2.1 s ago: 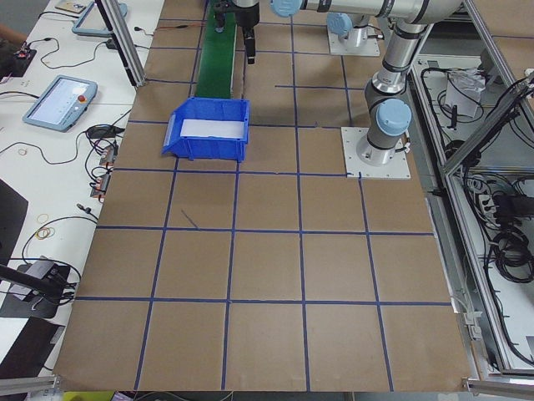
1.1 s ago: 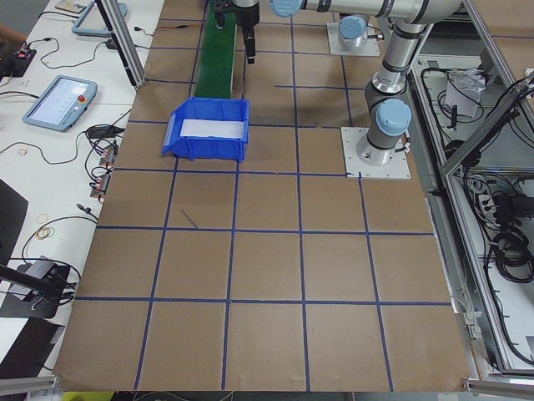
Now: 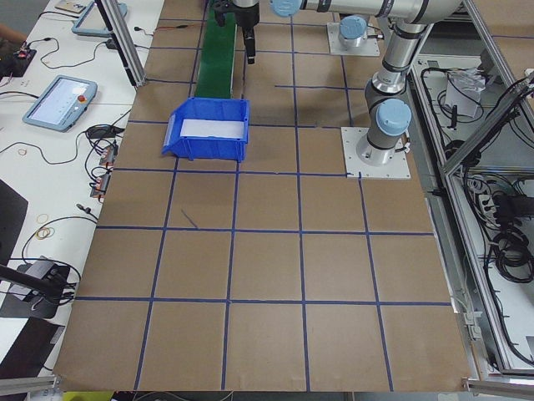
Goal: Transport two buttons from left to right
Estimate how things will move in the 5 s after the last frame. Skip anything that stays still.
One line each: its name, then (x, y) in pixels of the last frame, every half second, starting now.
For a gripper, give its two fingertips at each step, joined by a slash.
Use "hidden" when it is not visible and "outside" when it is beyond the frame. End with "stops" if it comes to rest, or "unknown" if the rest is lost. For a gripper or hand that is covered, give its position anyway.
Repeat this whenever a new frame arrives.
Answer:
robot's right gripper: (231, 5)/(214, 4) (231, 7)/(214, 6) (231, 11)/(214, 9) (230, 11)/(213, 9) (230, 12)/(213, 10) (230, 13)/(213, 11) (228, 13)/(216, 11) (223, 1)/outside outside outside outside

